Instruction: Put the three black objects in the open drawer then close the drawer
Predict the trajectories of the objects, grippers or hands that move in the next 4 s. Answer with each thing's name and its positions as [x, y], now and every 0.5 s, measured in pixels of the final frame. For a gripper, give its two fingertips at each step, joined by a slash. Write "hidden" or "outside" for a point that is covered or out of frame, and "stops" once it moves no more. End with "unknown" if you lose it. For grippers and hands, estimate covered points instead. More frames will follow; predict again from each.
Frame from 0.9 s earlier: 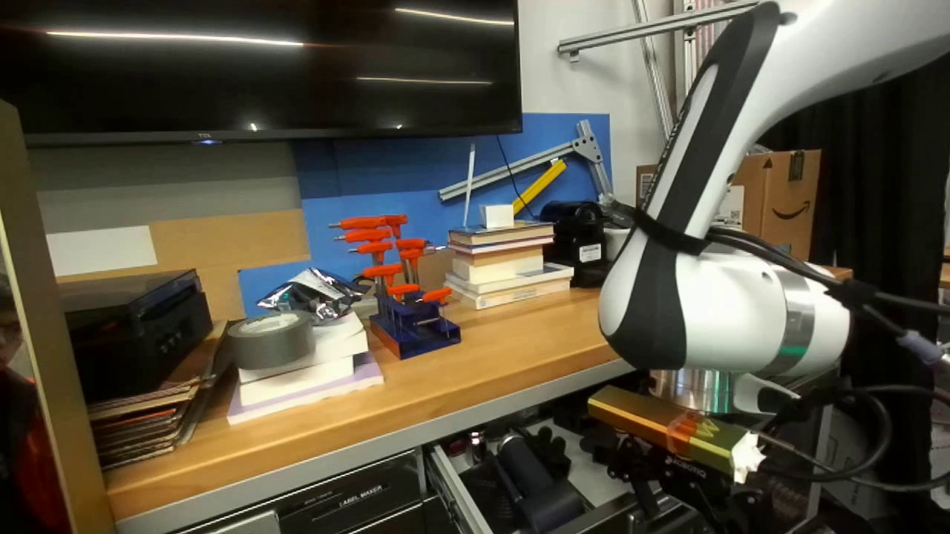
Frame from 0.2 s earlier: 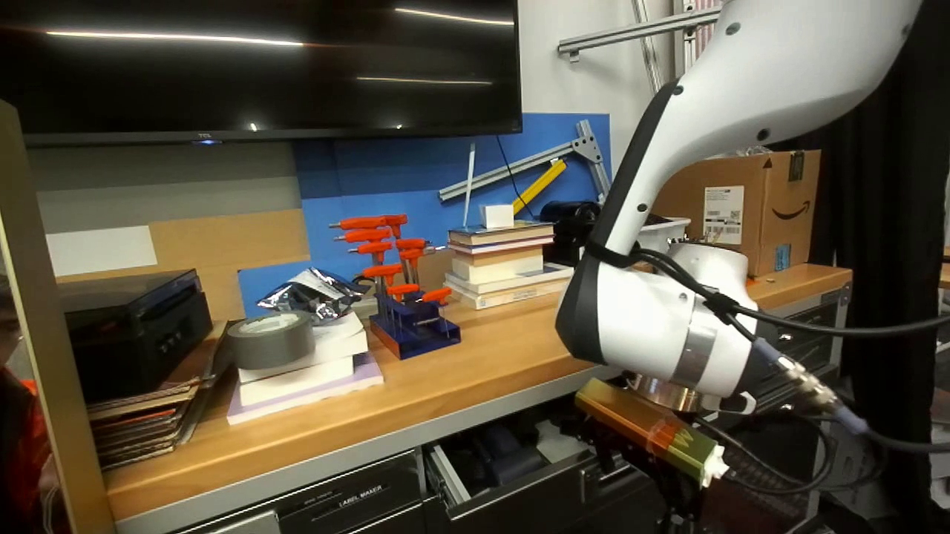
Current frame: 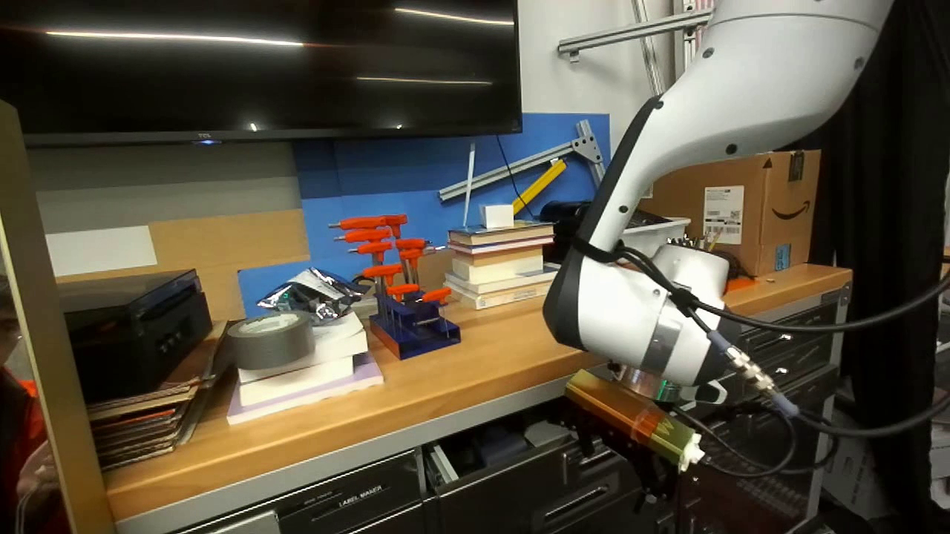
black metal drawer: [546, 457] [555, 431] stops
gripper: [636, 510]/[579, 470] [594, 479]/[545, 444] [579, 492]/[529, 459] outside/[584, 519] [715, 463]/[641, 489] [771, 320]/[694, 361] [940, 182]/[843, 214] outside outside

